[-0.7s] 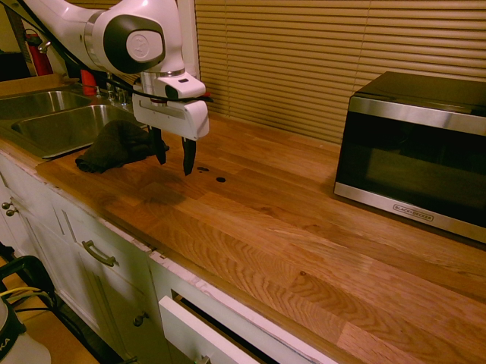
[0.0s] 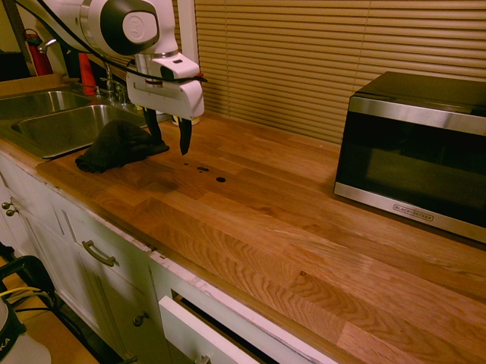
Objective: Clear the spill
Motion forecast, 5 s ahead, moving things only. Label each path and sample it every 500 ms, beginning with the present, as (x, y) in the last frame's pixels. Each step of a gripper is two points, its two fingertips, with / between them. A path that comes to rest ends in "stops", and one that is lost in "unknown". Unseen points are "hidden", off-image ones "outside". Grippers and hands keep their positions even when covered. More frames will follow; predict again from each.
dark cloth: (121, 146) (121, 146) (121, 146) (121, 146) (121, 146) (121, 146) (123, 147) (132, 148) (154, 152) (174, 158) (195, 165)
robot gripper: (158, 146)/(184, 155) (134, 134)/(160, 142) (110, 121)/(136, 128) (98, 127)/(124, 134) (103, 139)/(129, 146) (110, 140)/(134, 146) (118, 140)/(134, 144) (132, 141)/(143, 144) (156, 143)/(166, 146) (179, 148)/(189, 151) (202, 154)/(212, 158)

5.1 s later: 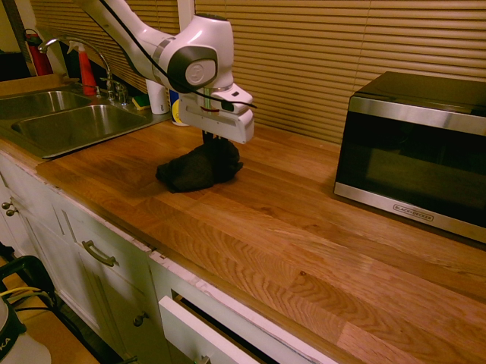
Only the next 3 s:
dark cloth: (201, 167) (214, 171) (186, 160) (170, 156) (155, 152) (140, 147) (130, 143)
robot gripper: (209, 156)/(219, 160) (220, 159)/(230, 163) (177, 147)/(187, 150) (156, 144)/(166, 147) (140, 141)/(150, 144) (127, 138)/(136, 140) (117, 136)/(126, 137)

